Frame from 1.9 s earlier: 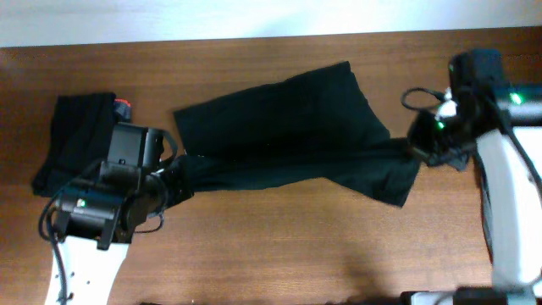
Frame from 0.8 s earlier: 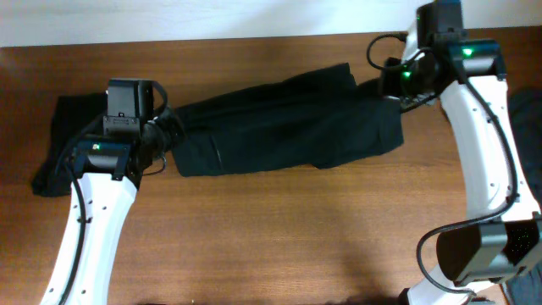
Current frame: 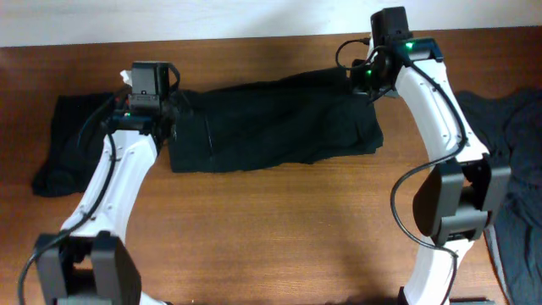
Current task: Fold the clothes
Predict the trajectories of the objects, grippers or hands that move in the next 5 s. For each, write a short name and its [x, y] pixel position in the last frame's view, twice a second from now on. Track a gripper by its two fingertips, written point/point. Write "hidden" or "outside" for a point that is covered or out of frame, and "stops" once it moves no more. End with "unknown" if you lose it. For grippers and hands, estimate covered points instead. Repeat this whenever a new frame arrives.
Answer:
robot's left gripper: [172, 105]/[172, 105] [176, 108]/[186, 102] [166, 91]/[186, 84] [215, 117]/[215, 117] [217, 128]/[217, 128] [215, 134]/[215, 134] [215, 124]/[215, 124] [232, 103]/[232, 103] [260, 102]/[260, 102] [262, 99]/[262, 99] [239, 80]/[239, 80]
robot's right gripper: [360, 86]/[361, 86] [334, 87]/[354, 89] [336, 83]/[364, 86] [337, 105]/[337, 106] [308, 114]/[308, 114] [291, 99]/[293, 99] [292, 92]/[302, 92] [325, 109]/[325, 109] [328, 151]/[329, 151] [330, 156]/[330, 156] [330, 156]/[330, 156]

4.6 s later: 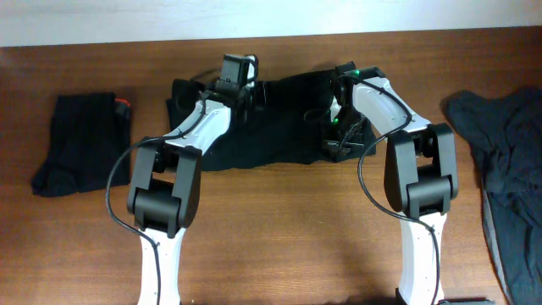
robot's left gripper: [261, 88]/[261, 88] [237, 84]/[237, 84] [233, 95]/[233, 95] [238, 108]/[238, 108] [235, 84]/[235, 84] [227, 87]/[227, 87] [216, 84]/[216, 84] [207, 118]/[207, 118] [199, 123]/[199, 123] stops
robot's right gripper: [330, 156]/[330, 156] [330, 155]/[330, 156] [330, 155]/[330, 156] [329, 155]/[330, 155] [329, 155]/[330, 155] [331, 155]/[331, 155] [328, 103]/[328, 103] [317, 86]/[317, 86] [313, 77]/[328, 78] [322, 65]/[328, 66] [320, 78]/[328, 78]

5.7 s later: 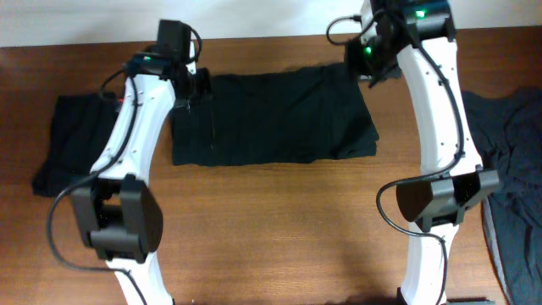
black shorts: [273, 117] [273, 117] [273, 117] [275, 117] [280, 119] [286, 121] [289, 123] stops
robot's left gripper: [204, 94]/[204, 94] [260, 108]/[260, 108] [271, 138]/[271, 138] [264, 154]/[264, 154] [258, 155]/[258, 155] [224, 125]/[224, 125] [222, 130]/[222, 130] [220, 150]/[220, 150] [218, 153]/[218, 153] [207, 156]/[207, 156] [180, 131]/[202, 129]
robot's right gripper: [351, 78]/[356, 79] [350, 131]/[350, 131] [350, 142]/[350, 142] [363, 153]/[363, 153] [367, 157]/[367, 158] [374, 160]/[375, 160] [373, 141]/[373, 141] [336, 157]/[336, 157] [343, 170]/[343, 170] [345, 171]/[348, 171] [345, 171]/[349, 171]

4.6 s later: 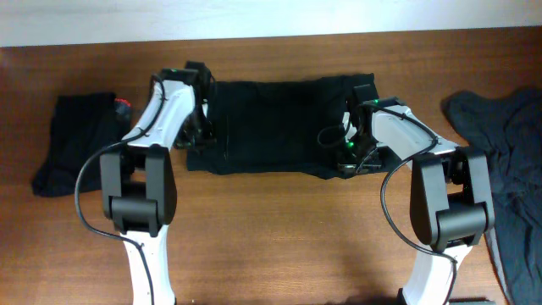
black shorts: [290, 126] [290, 126] [290, 126] [290, 126] [290, 126] [286, 126] [275, 124] [269, 122] [267, 120] stops
robot's left gripper: [201, 151]/[201, 151] [176, 131]/[201, 128] [182, 139]/[206, 135] [186, 141]/[206, 137] [202, 139]/[202, 139] [197, 142]/[198, 141] [188, 106]/[190, 106] [194, 98]/[196, 98] [194, 97]/[196, 97] [196, 89]/[198, 89] [198, 89]/[199, 89]
robot's right gripper: [345, 171]/[348, 171] [346, 171]/[349, 171] [345, 171]/[349, 171] [345, 171]/[349, 171] [348, 171]/[348, 171] [344, 130]/[344, 130] [310, 123]/[310, 123] [267, 133]/[267, 133] [262, 150]/[263, 150] [255, 158]/[255, 158] [270, 130]/[270, 130]

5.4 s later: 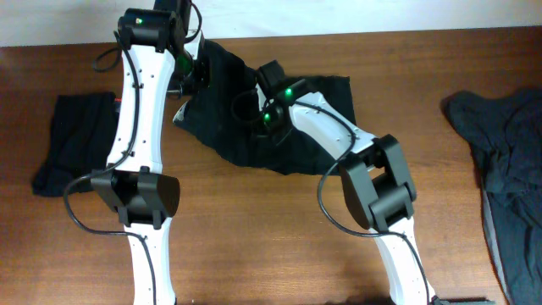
black shorts: [265, 117] [265, 117] [266, 117] [266, 118] [272, 119] [289, 123] [307, 122] [317, 123] [318, 124] [320, 121] [320, 119]
robot's left gripper: [200, 91]/[202, 91] [200, 92]/[202, 92] [200, 94]/[201, 94] [203, 94]/[204, 94] [205, 94]/[207, 94] [235, 89]/[237, 89] [276, 82]/[278, 83] [310, 86]/[312, 86] [315, 93]/[317, 93] [330, 98]/[345, 100] [298, 90]/[302, 90]
robot's right gripper: [255, 132]/[255, 132] [255, 132]/[256, 132] [266, 75]/[266, 75] [247, 100]/[247, 100] [303, 90]/[303, 90] [377, 113]/[377, 113] [372, 145]/[372, 145] [368, 152]/[368, 152] [372, 150]/[372, 150] [388, 142]/[389, 142] [380, 118]/[380, 118]

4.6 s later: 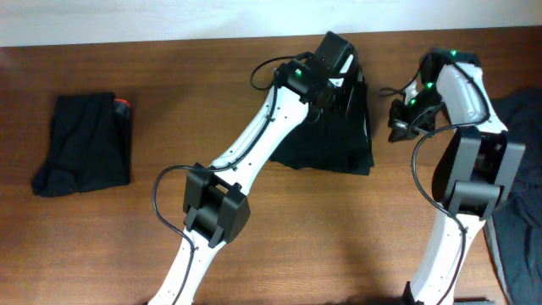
robot's left gripper: [334, 99]/[349, 102] [283, 90]/[287, 90] [278, 112]/[278, 112] [277, 116]/[277, 116] [275, 119]/[275, 119] [282, 123]/[282, 123] [285, 128]/[285, 128] [300, 137]/[300, 137] [354, 144]/[354, 144] [373, 149]/[373, 149] [354, 169]/[354, 169]
robot's right gripper: [391, 139]/[392, 139] [372, 115]/[372, 115] [348, 140]/[348, 140] [351, 162]/[352, 162] [360, 93]/[360, 93] [359, 96]/[359, 96] [358, 106]/[358, 106] [414, 81]/[434, 89] [436, 84]/[473, 103] stops

